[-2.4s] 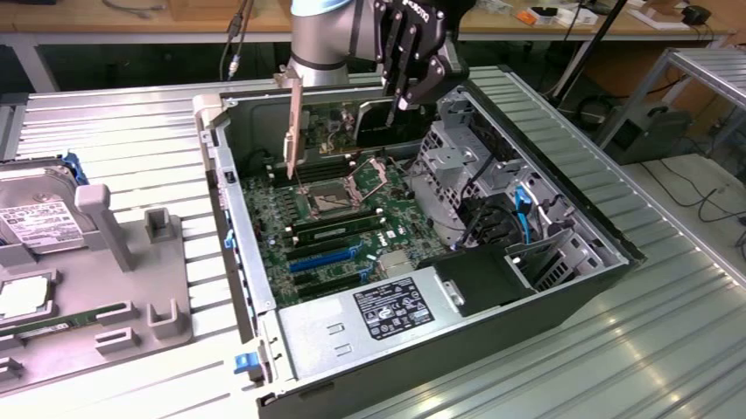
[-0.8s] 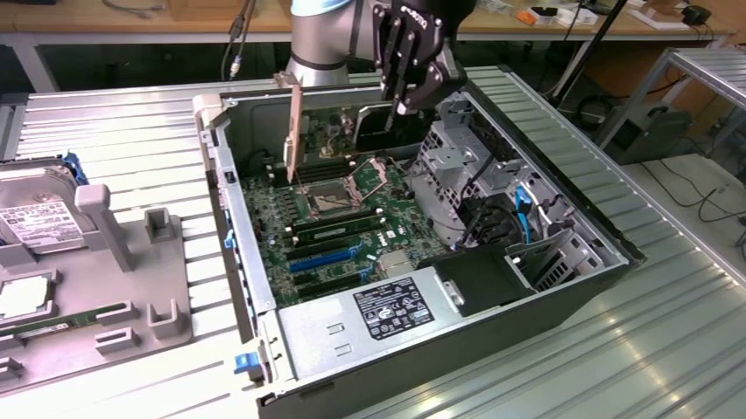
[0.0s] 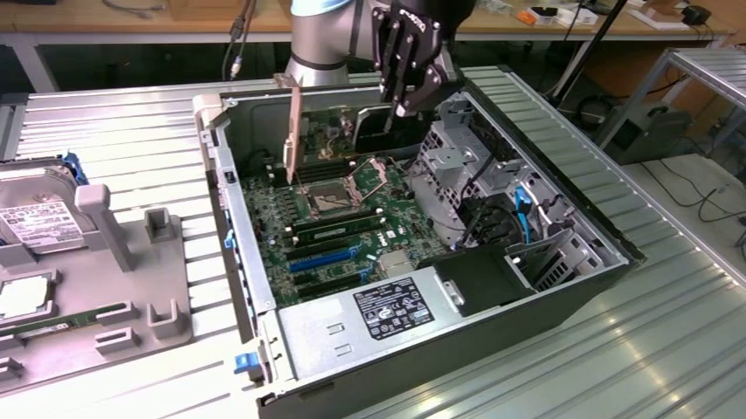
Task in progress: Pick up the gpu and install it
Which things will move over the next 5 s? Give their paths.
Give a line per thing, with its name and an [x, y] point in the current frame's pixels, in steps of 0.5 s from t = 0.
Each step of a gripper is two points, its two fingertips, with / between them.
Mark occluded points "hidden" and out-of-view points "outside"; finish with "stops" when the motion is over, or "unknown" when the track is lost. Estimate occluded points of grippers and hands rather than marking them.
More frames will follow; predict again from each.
graphics card: [357, 132] [356, 132] [356, 133] [356, 135] [355, 137] [354, 141] [353, 146] [353, 151] [352, 156] [352, 163] [352, 167]
gripper: [385, 115]/[392, 125] [383, 114]/[390, 124] [382, 117]/[389, 126] [381, 119]/[388, 129] [381, 121]/[388, 130] [380, 124]/[387, 134] [379, 128]/[386, 138] [379, 133]/[385, 143] [378, 139]/[385, 148] [378, 144]/[384, 154] [377, 148]/[384, 158]

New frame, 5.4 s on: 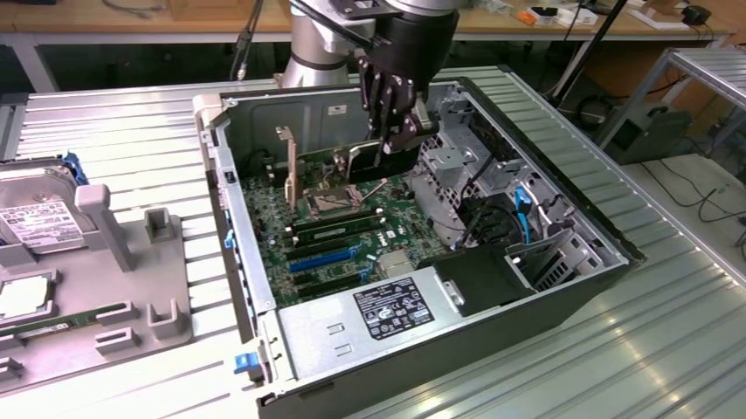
graphics card: [351, 170] [350, 171] [350, 171] [350, 171] [350, 173] [350, 173] [350, 175] [352, 182] [352, 189] [351, 197] [345, 209]
gripper: [376, 149]/[382, 159] [375, 151]/[381, 161] [375, 151]/[381, 161] [375, 152]/[381, 162] [375, 153]/[380, 163] [375, 153]/[380, 163] [375, 154]/[380, 164] [377, 163]/[383, 173] [377, 171]/[382, 182] [376, 180]/[382, 191] [371, 194]/[376, 204]

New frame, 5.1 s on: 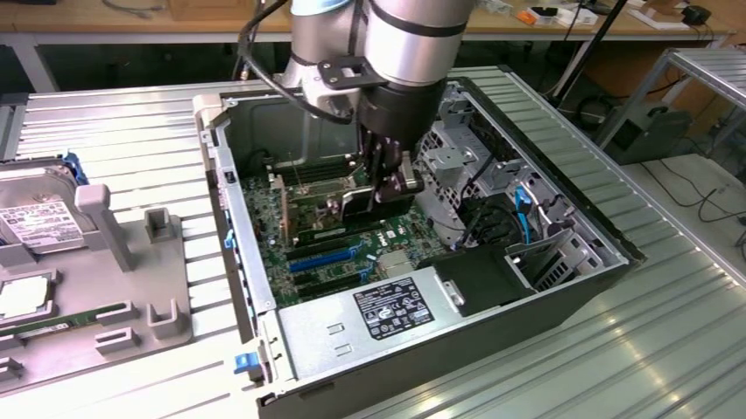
graphics card: [344, 212] [334, 220] [327, 226] [324, 230] [322, 234] [319, 238] stops
gripper: [368, 195]/[373, 206] [354, 204]/[358, 215] [352, 210]/[357, 221] [353, 218]/[357, 228] [346, 224]/[350, 235] [341, 226]/[345, 237] [343, 224]/[347, 235] [348, 223]/[352, 234] [344, 225]/[348, 236] stops

